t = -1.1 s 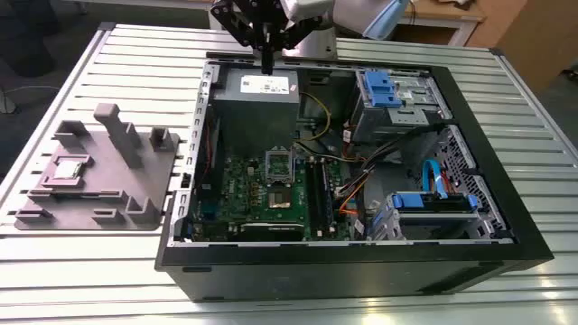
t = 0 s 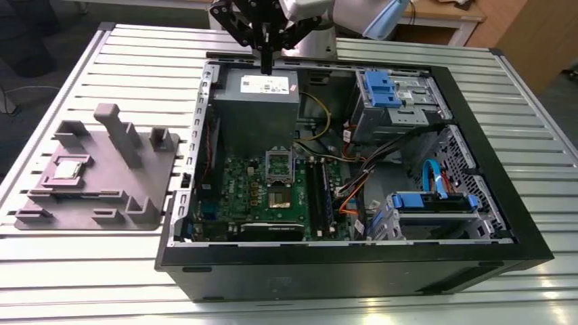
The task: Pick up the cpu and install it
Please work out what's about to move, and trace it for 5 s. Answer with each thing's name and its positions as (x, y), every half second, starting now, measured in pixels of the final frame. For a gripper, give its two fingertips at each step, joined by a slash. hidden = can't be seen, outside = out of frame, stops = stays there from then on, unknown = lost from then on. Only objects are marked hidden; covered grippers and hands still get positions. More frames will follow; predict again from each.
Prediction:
gripper: (268, 77)/(267, 77) (267, 77)/(267, 77) (266, 77)/(265, 77) (264, 77)/(263, 77) (262, 77)/(262, 77) (260, 77)/(260, 77) (259, 77)/(258, 77) stops

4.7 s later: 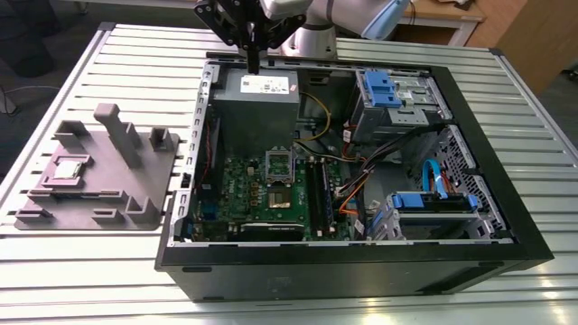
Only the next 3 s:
gripper: (255, 77)/(254, 77) (254, 77)/(253, 77) (253, 77)/(252, 77) (252, 77)/(251, 77) (248, 77)/(248, 77) (244, 77)/(244, 77) (240, 77)/(240, 76)

